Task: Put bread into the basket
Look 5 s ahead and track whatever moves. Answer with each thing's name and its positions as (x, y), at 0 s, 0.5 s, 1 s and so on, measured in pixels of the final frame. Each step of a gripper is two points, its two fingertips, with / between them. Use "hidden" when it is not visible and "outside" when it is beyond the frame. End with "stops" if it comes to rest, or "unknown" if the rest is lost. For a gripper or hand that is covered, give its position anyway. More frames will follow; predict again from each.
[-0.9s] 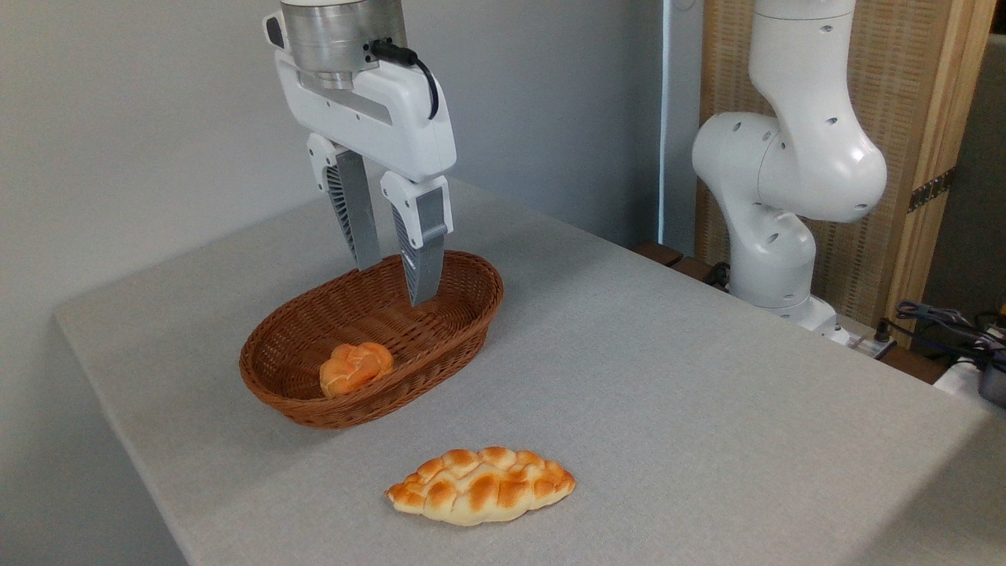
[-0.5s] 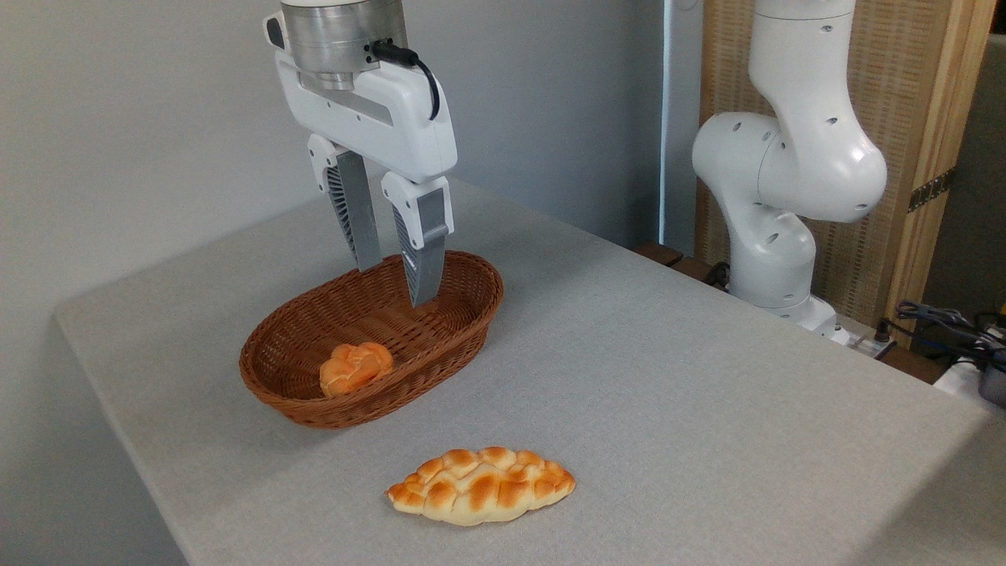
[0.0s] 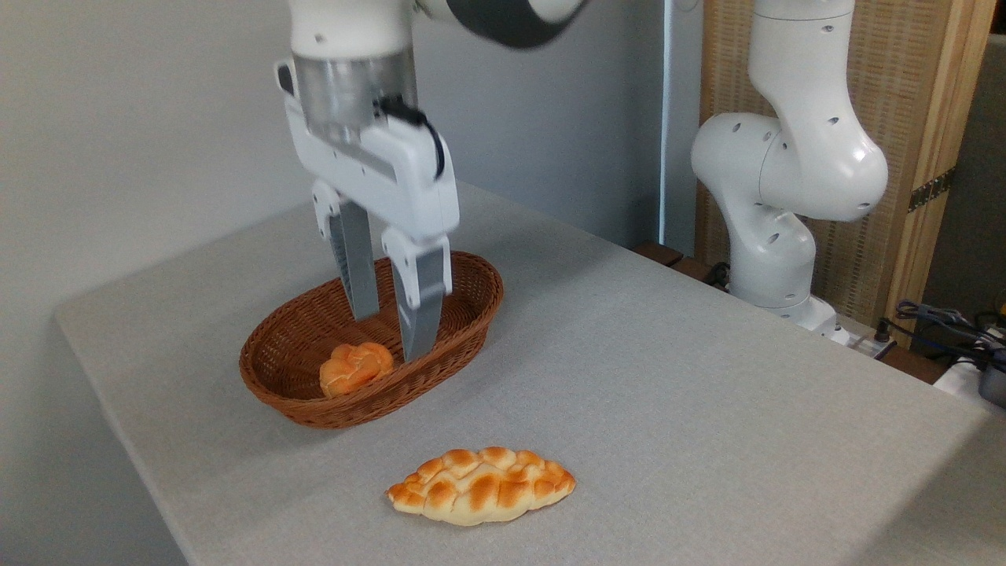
long braided bread loaf: (481, 486) (481, 486) (481, 481) (483, 484) (476, 483) (440, 368) (420, 292) (421, 285) (416, 293) (411, 302) (409, 307)
white two-finger gripper: (363, 318)/(417, 360) (434, 417)/(459, 473) (470, 462)/(495, 522) (473, 470)/(494, 519) (468, 470)/(483, 502) (435, 353)/(452, 380) (416, 277)/(434, 299) (411, 266)/(433, 288) (395, 262)/(428, 288) (380, 258)/(423, 289) (373, 259)/(431, 296)

